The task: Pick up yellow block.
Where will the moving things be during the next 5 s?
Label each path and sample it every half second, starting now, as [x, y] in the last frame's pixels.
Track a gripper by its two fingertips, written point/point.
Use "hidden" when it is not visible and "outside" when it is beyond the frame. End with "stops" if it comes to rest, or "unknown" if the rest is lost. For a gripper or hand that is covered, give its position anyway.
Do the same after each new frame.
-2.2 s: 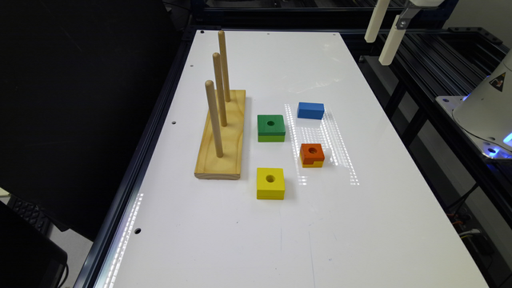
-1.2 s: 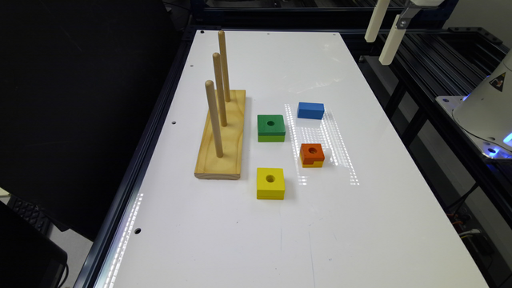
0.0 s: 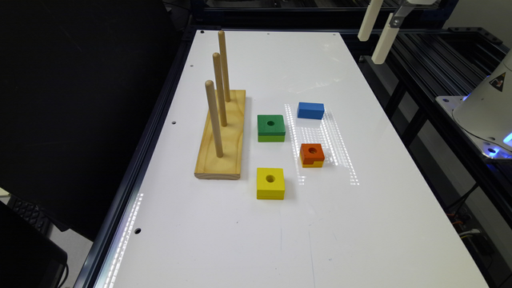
white robot gripper: [378, 62]/[362, 39] [360, 63]/[347, 40] [348, 66]/[337, 42] [336, 71]/[326, 46] [324, 78]/[316, 52] [313, 85]/[305, 58] [307, 89]/[300, 61] [306, 90]/[299, 62] [305, 92]/[298, 64] [302, 99]/[295, 68] [297, 107]/[291, 75]

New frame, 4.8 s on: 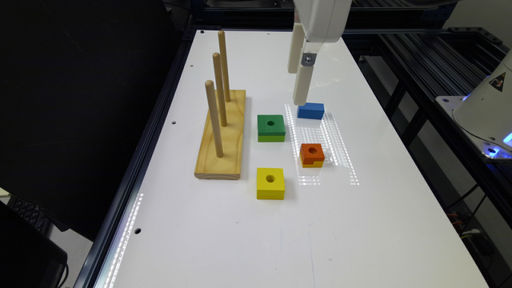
white robot gripper: [299, 103]/[293, 71] [294, 114]/[288, 80] [288, 124]/[283, 88] [287, 136]/[282, 98] [286, 148]/[282, 109] [284, 159]/[280, 120] [283, 173]/[279, 132] [282, 185]/[277, 142] [279, 189]/[276, 147] [278, 194]/[275, 152] [278, 198]/[274, 157]

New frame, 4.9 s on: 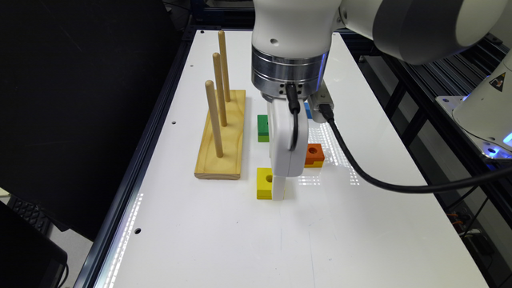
white robot gripper: [278, 198]/[274, 156] [277, 202]/[274, 160] [275, 205]/[272, 163] [270, 208]/[267, 166] [266, 210]/[264, 168] [265, 211]/[264, 169] [265, 213]/[264, 171] [266, 214]/[265, 173] [266, 211]/[265, 176] [266, 209]/[265, 178] [266, 206]/[265, 181]

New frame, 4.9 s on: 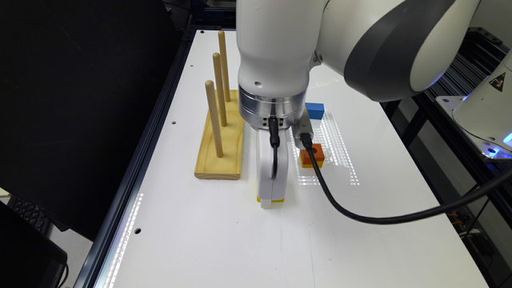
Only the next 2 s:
yellow block: [270, 186] [270, 186] [270, 186] [270, 184] [270, 175]
white robot gripper: [266, 206]/[265, 181] [266, 206]/[265, 181] [266, 206]/[265, 181] [265, 204]/[264, 179] [264, 197]/[263, 170]

